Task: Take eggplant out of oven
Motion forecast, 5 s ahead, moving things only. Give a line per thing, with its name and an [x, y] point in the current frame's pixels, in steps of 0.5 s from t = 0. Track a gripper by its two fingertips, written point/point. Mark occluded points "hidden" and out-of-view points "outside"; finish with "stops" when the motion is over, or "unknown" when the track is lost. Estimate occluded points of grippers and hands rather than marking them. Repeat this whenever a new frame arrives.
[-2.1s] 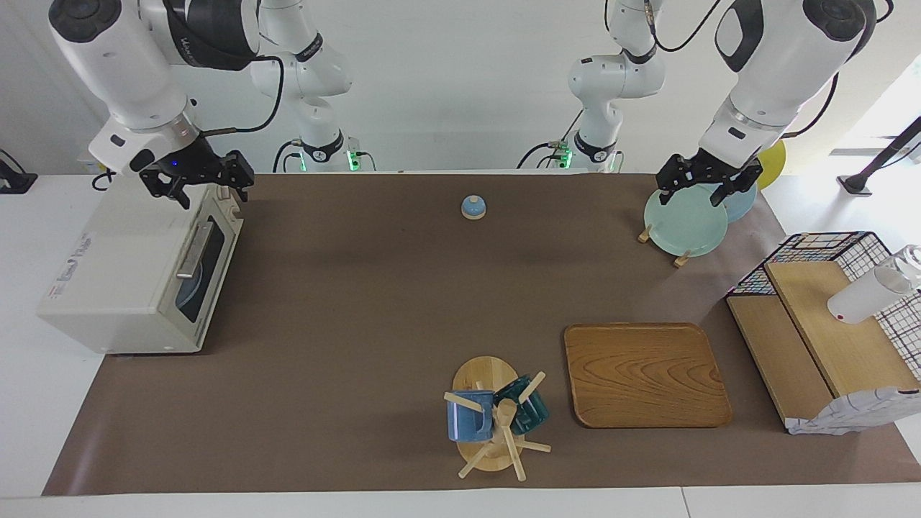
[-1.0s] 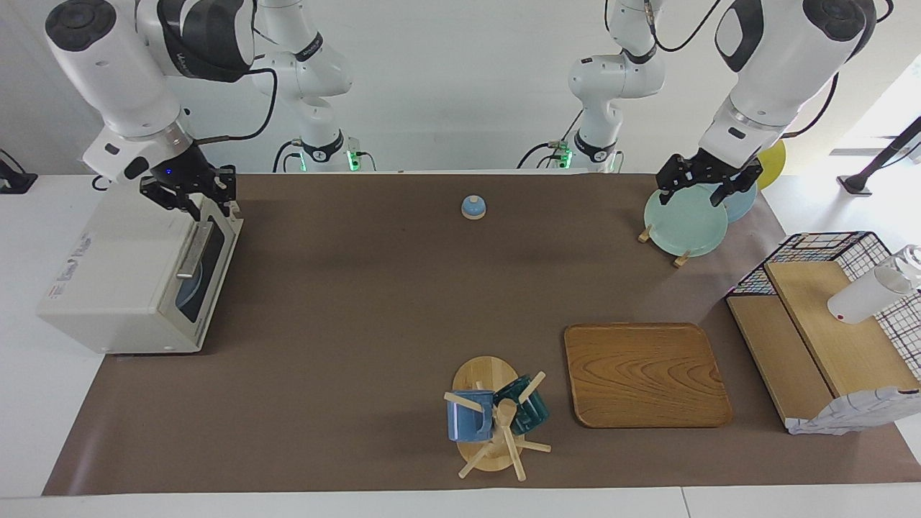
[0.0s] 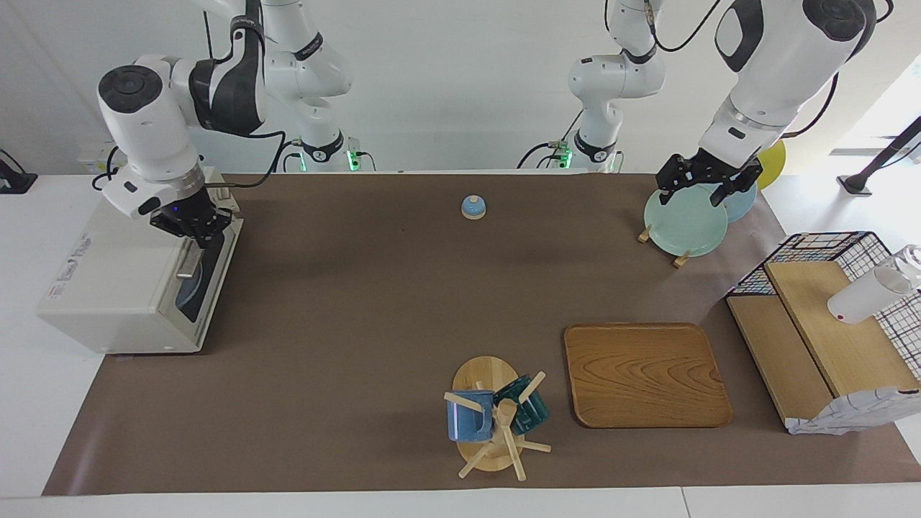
oven door with glass window: [203, 273] [203, 273] [205, 273] [219, 277] [240, 284] [249, 289] stops
light blue plate: [187, 281] [187, 281] [187, 281] [189, 281] [193, 282] [200, 283] [202, 283] [202, 283] [202, 283] [205, 284] [234, 288]
dark purple eggplant: hidden hidden hidden hidden [199, 282] [207, 284] [210, 285] [210, 285] [210, 285] [212, 285] [226, 292]
robot's right gripper: [204, 244]/[204, 244] [204, 250]/[204, 250] [209, 253]/[209, 253] [251, 265]/[252, 265] [285, 286]/[286, 286] [298, 300]/[299, 300] [303, 290]/[305, 290] [258, 280]/[280, 279] [240, 278]/[260, 277] [238, 280]/[247, 279] [273, 273]/[274, 273]

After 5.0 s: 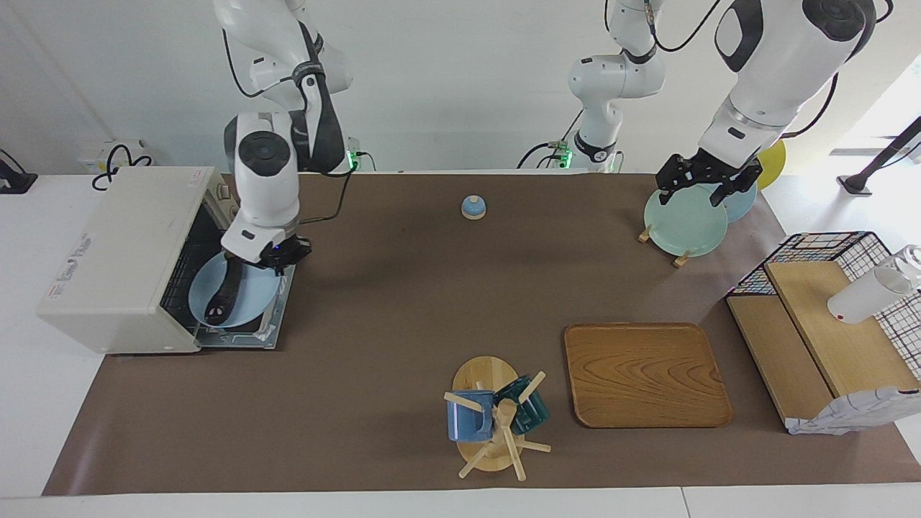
oven door with glass window: [250, 291] [250, 291] [250, 291] [250, 291] [250, 291] [250, 291] [250, 291] [250, 291] [250, 290] [249, 288] [216, 275]
light blue plate: [235, 288] [354, 268] [435, 268] [466, 274] stops
dark purple eggplant: [226, 292] [345, 269] [427, 268] [465, 274] [481, 276] stops
robot's left gripper: [665, 201]/[712, 202] [665, 201]/[713, 202] [669, 202]/[716, 202] [679, 204]/[726, 203] [681, 211]/[728, 210] [602, 229]/[648, 229] [486, 274]/[526, 276] [467, 292]/[505, 293] [465, 290]/[502, 291] stops
robot's right gripper: [275, 273]/[276, 273] [391, 258]/[392, 258] [488, 260]/[488, 260] [502, 267]/[510, 267] [463, 267]/[484, 266] [355, 281]/[363, 281] [301, 295]/[309, 294] [291, 293]/[299, 292] [291, 294]/[299, 293] [288, 290]/[296, 289] [245, 265]/[254, 263]

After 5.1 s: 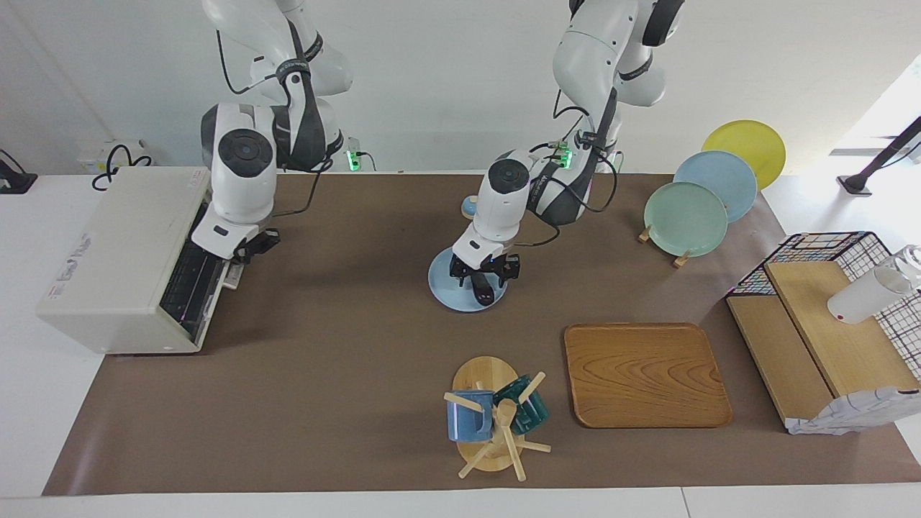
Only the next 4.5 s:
dark purple eggplant: [481, 276] [481, 276] [495, 278] [527, 283] [613, 312] [643, 358] [648, 367] stops
robot's left gripper: [460, 287]/[497, 287] [461, 284]/[492, 285] [473, 285]/[487, 285] [509, 287]/[524, 285] [608, 317]/[623, 315] [631, 367]/[646, 365] [635, 374]/[657, 371] [649, 351]/[692, 345] [676, 231]/[723, 223] [653, 202]/[699, 196]
robot's right gripper: [234, 261]/[243, 260] [204, 241]/[214, 239] [193, 199]/[222, 196] [195, 192]/[247, 186] [199, 190]/[251, 186] [196, 195]/[248, 191] stops

